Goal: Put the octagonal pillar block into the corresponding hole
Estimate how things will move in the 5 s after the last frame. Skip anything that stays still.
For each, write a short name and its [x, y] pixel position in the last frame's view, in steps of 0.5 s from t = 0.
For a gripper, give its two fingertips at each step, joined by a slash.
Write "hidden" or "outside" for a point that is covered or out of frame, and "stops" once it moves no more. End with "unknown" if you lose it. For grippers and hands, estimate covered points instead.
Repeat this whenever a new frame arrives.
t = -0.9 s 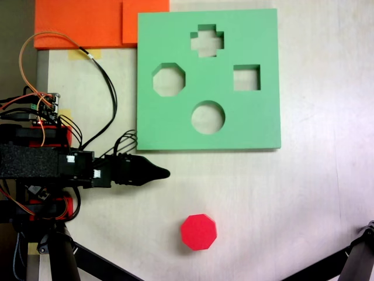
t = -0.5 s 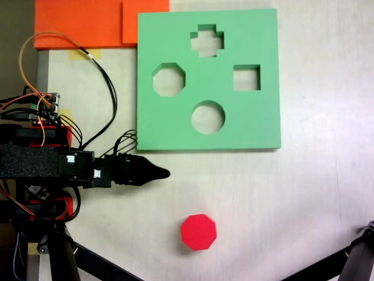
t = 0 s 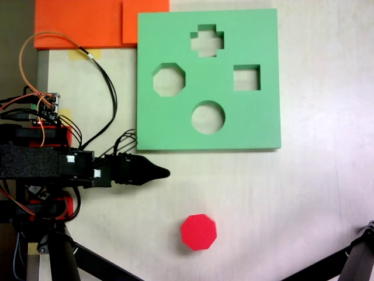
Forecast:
red octagonal pillar block: [199, 232] [199, 232] [199, 232] [199, 232] [199, 232] [199, 232] [198, 231] [194, 225] [197, 191] [186, 108] [164, 83]
black robot gripper: [169, 173]/[167, 173] [161, 199]/[162, 182] [153, 226]/[156, 191] [165, 250]/[173, 204] [186, 265]/[195, 214] [195, 265]/[200, 216] [197, 255]/[200, 216] [192, 242]/[196, 209] [191, 210]/[197, 174] [180, 127]/[184, 93] [159, 101]/[162, 67]

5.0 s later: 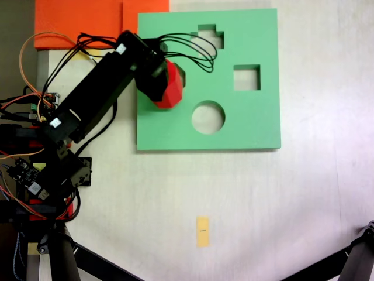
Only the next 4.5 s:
red octagonal pillar block: [164, 83] [166, 73] [167, 71] [167, 73] stops
black robot gripper: [159, 101]/[162, 67] [160, 92]/[163, 59] [161, 89]/[163, 57] [161, 94]/[163, 57] [162, 101]/[163, 56] [175, 145]/[160, 113] [179, 176]/[165, 167] [172, 176]/[167, 176] stops

